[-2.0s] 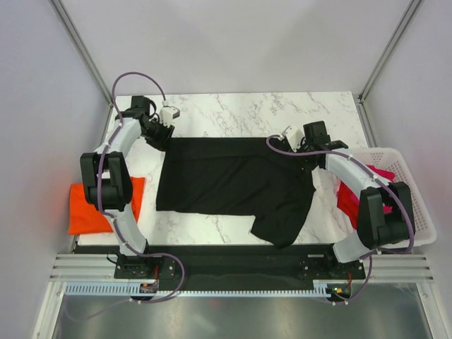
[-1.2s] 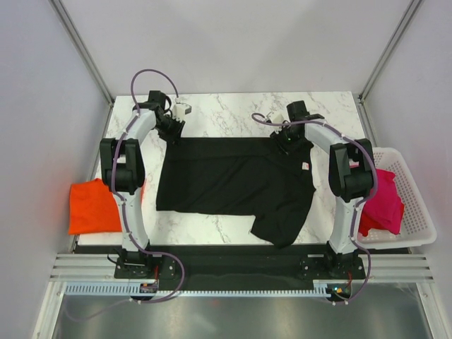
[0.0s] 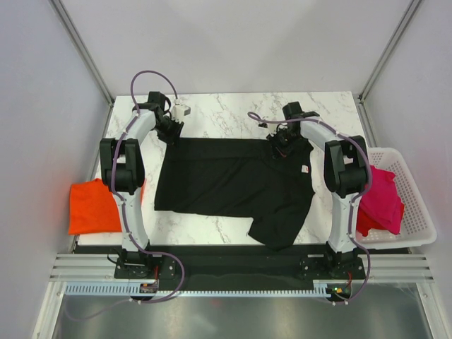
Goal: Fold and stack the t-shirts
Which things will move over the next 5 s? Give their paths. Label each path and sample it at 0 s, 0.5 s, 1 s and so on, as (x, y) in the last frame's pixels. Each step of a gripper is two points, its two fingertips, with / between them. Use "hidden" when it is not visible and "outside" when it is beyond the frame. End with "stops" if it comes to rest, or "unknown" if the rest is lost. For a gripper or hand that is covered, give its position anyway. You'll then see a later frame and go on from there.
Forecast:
black t-shirt: (239, 184) (239, 184) (239, 184) (241, 177) (242, 166) (242, 160) stops
robot's left gripper: (177, 146)/(179, 147) (177, 146)/(179, 147) (177, 141)/(178, 142) (176, 143)/(177, 144) (174, 127)/(176, 128) (164, 99)/(173, 103) (166, 163)/(173, 165) (161, 171)/(167, 173) (160, 171)/(166, 173) (158, 173)/(165, 174) (158, 186)/(164, 187)
robot's right gripper: (274, 159)/(274, 159) (263, 173)/(264, 171) (286, 149)/(287, 148) (293, 145)/(294, 144) (291, 125)/(293, 124) (295, 120)/(300, 114) (289, 208)/(289, 200) (285, 224)/(283, 216) (287, 225)/(285, 218) (286, 225)/(286, 223) (287, 224)/(287, 224)

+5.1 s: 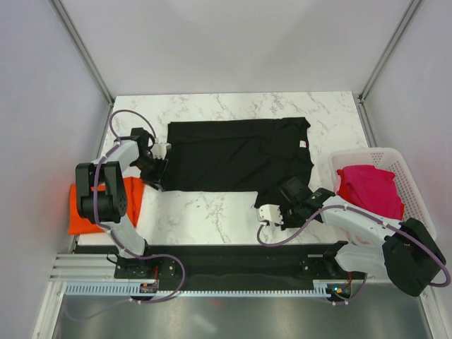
black t-shirt: (242, 160) (242, 160) (242, 160) (241, 154) (239, 149) (238, 145) stops
robot's left gripper: (159, 188)/(165, 189) (162, 190)/(164, 190) (164, 186)/(164, 186) (161, 175)/(161, 175) (167, 161)/(167, 161) (168, 151)/(168, 151) (168, 152)/(168, 152) (166, 144)/(169, 144) (171, 143)/(176, 145) (177, 155)/(181, 156) (176, 155)/(181, 156)
robot's right gripper: (287, 224)/(287, 224) (287, 223)/(287, 223) (288, 212)/(288, 212) (292, 182)/(292, 182) (295, 146)/(295, 146) (292, 117)/(292, 117) (288, 114)/(288, 114) (288, 114)/(288, 114) (283, 127)/(291, 120) (275, 144)/(281, 138) (273, 145)/(278, 139)

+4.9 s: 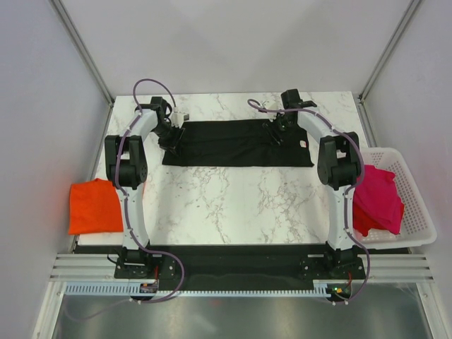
black t-shirt: (238, 143) (238, 143) (238, 143) (238, 143) (238, 144) (238, 146) (237, 149) (235, 154) (233, 161) (236, 171) (241, 177)
robot's left gripper: (176, 155)/(181, 156) (176, 155)/(181, 156) (169, 147)/(176, 152) (167, 160)/(171, 167) (171, 163)/(171, 163) (171, 170)/(171, 170) (173, 180)/(173, 180) (180, 191)/(180, 191) (184, 203)/(184, 203) (205, 224)/(205, 224) (242, 234)/(242, 234)
robot's right gripper: (273, 145)/(278, 139) (271, 138)/(271, 137) (259, 123)/(265, 117) (271, 126)/(277, 121) (271, 132)/(277, 127) (268, 145)/(271, 141) (256, 136)/(260, 132) (249, 126)/(254, 121) (276, 134)/(280, 129) (280, 144)/(284, 141) (281, 149)/(285, 146)

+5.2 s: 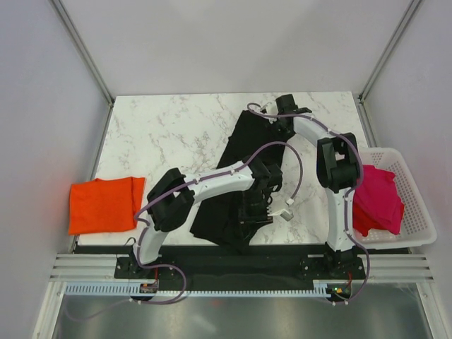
black t-shirt: (242, 179) (244, 173) (245, 171) (247, 169) (248, 167) (248, 167) (248, 167) (248, 167) (248, 167) (248, 164) (247, 158)
robot's left gripper: (246, 236)/(246, 240) (243, 210)/(244, 217) (216, 175)/(217, 176) (221, 195)/(222, 196) (230, 198)/(231, 198) (204, 169)/(218, 180) (190, 215)/(205, 210) (205, 218)/(216, 211) (219, 223)/(227, 218) (225, 223)/(227, 222) (225, 206)/(225, 206)
robot's right gripper: (278, 144)/(282, 141) (268, 127)/(274, 123) (275, 134)/(280, 131) (268, 151)/(272, 148) (265, 142)/(269, 140) (277, 150)/(284, 146) (275, 204)/(282, 204) (277, 215)/(286, 218) (275, 217)/(285, 221) (273, 221)/(275, 222) (270, 205)/(270, 205)

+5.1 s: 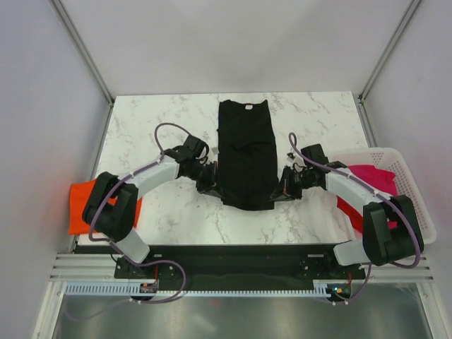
black t-shirt: (247, 157) (246, 146) (247, 143) stops
robot's left gripper: (224, 196)/(224, 196) (226, 165)/(226, 165) (223, 155)/(223, 155) (207, 162)/(220, 159) (207, 179)/(218, 173) (213, 184)/(222, 177) (219, 181)/(227, 175) (223, 179)/(223, 178) (223, 163)/(223, 163) (224, 172)/(224, 172) (219, 139)/(219, 139)
robot's right gripper: (270, 199)/(270, 199) (268, 164)/(268, 164) (267, 153)/(267, 153) (274, 146)/(281, 151) (281, 171)/(288, 178) (276, 175)/(284, 182) (273, 175)/(279, 182) (275, 177)/(275, 177) (276, 165)/(276, 165) (279, 171)/(279, 171) (276, 139)/(276, 139)

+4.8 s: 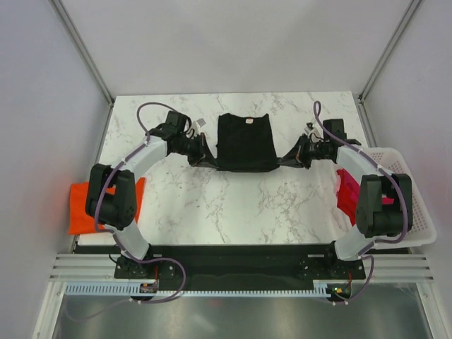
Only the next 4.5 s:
black t-shirt: (246, 144) (244, 137) (244, 137) (244, 137) (244, 137) (244, 138) (231, 153) (202, 190) (169, 205) (141, 206)
robot's left gripper: (218, 165)/(218, 165) (216, 118)/(227, 117) (205, 126)/(216, 125) (201, 138)/(210, 134) (220, 139)/(227, 136) (227, 140)/(227, 140) (215, 152)/(215, 152) (187, 187)/(187, 187) (153, 199)/(153, 199) (126, 199)/(126, 199)
robot's right gripper: (278, 163)/(278, 163) (268, 111)/(273, 116) (266, 119)/(272, 122) (266, 137)/(273, 137) (261, 143)/(269, 143) (259, 144)/(267, 143) (271, 121)/(280, 116) (283, 132)/(292, 127) (288, 143)/(297, 137) (285, 147)/(294, 140)

